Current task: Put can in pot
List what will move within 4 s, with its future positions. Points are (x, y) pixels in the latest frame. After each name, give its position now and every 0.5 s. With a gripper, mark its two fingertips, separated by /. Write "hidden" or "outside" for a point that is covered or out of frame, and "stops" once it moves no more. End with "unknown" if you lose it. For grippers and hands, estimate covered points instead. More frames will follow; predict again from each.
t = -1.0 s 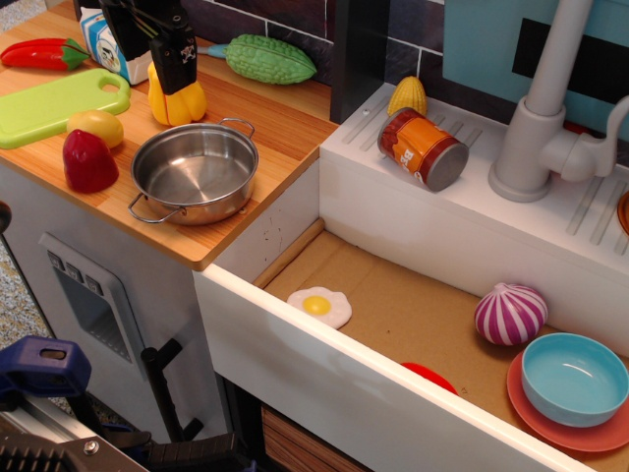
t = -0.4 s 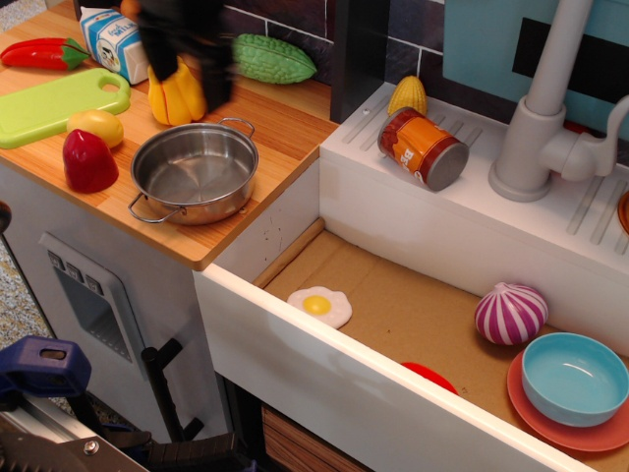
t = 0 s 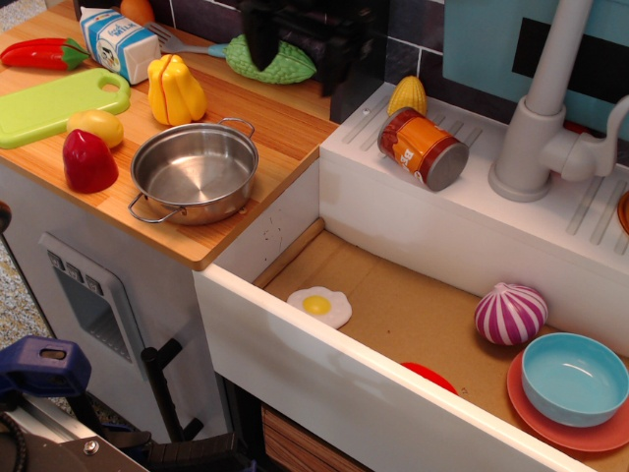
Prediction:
orange can: (423, 148) (423, 148) (423, 148) (421, 149) (419, 146) (405, 140) (329, 99) (257, 133) (185, 167)
black robot gripper: (261, 69)/(329, 93) (320, 97)/(390, 109) (378, 125)/(450, 125) (399, 157)/(471, 148) (391, 181)/(461, 170) (370, 174)/(438, 172) (286, 128)/(362, 137) (229, 131)/(305, 138) (173, 135)/(249, 140)

